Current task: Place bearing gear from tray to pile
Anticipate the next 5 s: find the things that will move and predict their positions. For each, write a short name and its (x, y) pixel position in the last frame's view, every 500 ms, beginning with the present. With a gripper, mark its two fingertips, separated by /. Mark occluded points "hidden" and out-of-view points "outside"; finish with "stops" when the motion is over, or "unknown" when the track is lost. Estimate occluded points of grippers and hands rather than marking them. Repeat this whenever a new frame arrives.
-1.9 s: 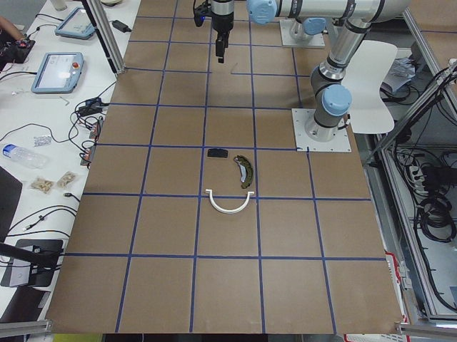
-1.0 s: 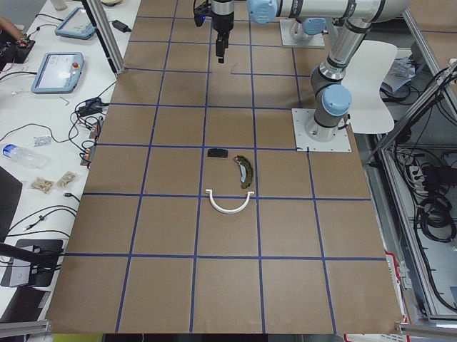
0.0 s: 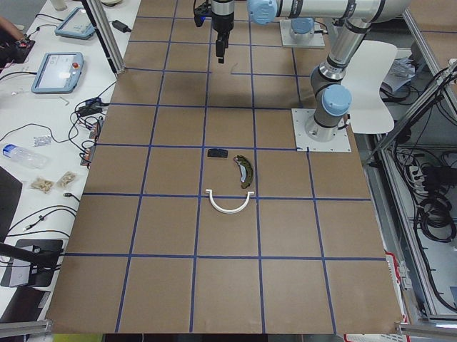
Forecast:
robot's right gripper: outside outside outside outside outside outside outside outside (212, 0)/outside (207, 31)/(208, 29) (216, 64)/(216, 62)

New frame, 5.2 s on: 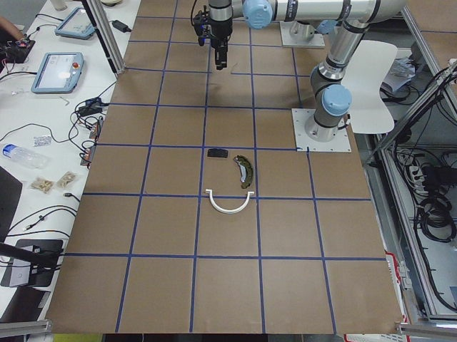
small black bearing gear: hidden hidden hidden (220, 75) (220, 75) (220, 75) (220, 75) (220, 75) (217, 75) (213, 75) (209, 79)
robot's left gripper: (224, 68)/(224, 54) (225, 71)/(225, 58) (222, 68)/(222, 55) (216, 61)/(218, 50) (214, 66)/(217, 55) (214, 74)/(217, 63) (217, 77)/(220, 67) (219, 80)/(221, 71) (221, 80)/(222, 75) (220, 76)/(220, 73) (208, 80)/(208, 77)
robot's right gripper: (219, 70)/(220, 68) (217, 69)/(218, 63) (209, 41)/(211, 31) (212, 9)/outside outside outside outside outside outside stops

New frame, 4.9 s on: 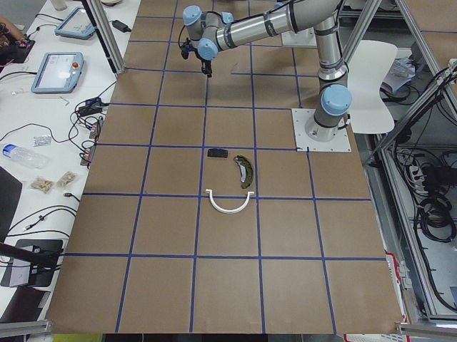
small black bearing gear: (209, 76) (203, 108) (203, 142) (214, 173) (220, 180) (223, 183) stops
small black bearing gear: hidden hidden hidden hidden (211, 9) (211, 15) hidden hidden hidden (221, 80) (221, 80)
robot's left gripper: (210, 78)/(210, 75) (200, 109)/(201, 106) (204, 146)/(205, 142) (216, 177)/(217, 172) (223, 185)/(223, 180) (223, 188)/(223, 175) (210, 176)/(213, 158) (202, 147)/(205, 130) (200, 118)/(201, 102) (206, 89)/(207, 76) (216, 77)/(216, 64)
robot's right gripper: outside outside outside outside (216, 2)/(216, 0) (214, 24)/(215, 21) (219, 53)/(219, 50) (222, 69)/(222, 66) (216, 63)/(215, 53) (208, 22)/(207, 13) outside

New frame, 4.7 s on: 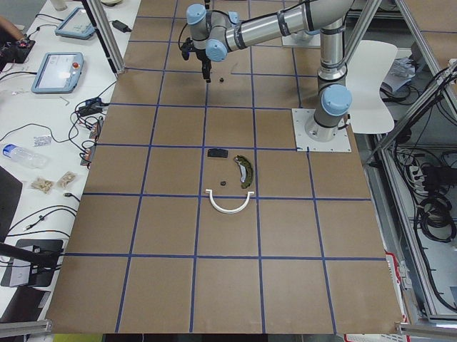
small black bearing gear: (221, 80) (221, 80) (221, 80) (221, 80) (219, 79) (217, 79) (213, 101) (207, 131) (206, 154) (213, 162) (220, 171)
robot's left gripper: (210, 82)/(210, 69) (218, 78)/(218, 66) (221, 83)/(221, 72) (222, 82)/(222, 75) (222, 82)/(222, 76) (219, 80)/(219, 77) (203, 86)/(203, 82) (198, 125)/(198, 121) (210, 158)/(210, 154) (221, 170)/(221, 165) (225, 177)/(224, 172)
robot's right gripper: (209, 8)/outside outside stops

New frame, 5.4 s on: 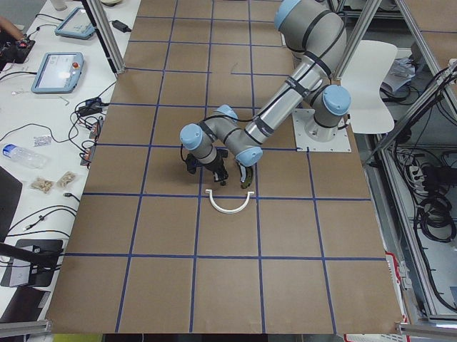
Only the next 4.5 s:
robot's left gripper: (225, 178)/(225, 174) (224, 180)/(224, 175) (224, 182)/(223, 172) (212, 166)/(212, 154) (196, 114)/(195, 100) (204, 70)/(204, 56) (216, 59)/(217, 46) (217, 63)/(218, 49) stops

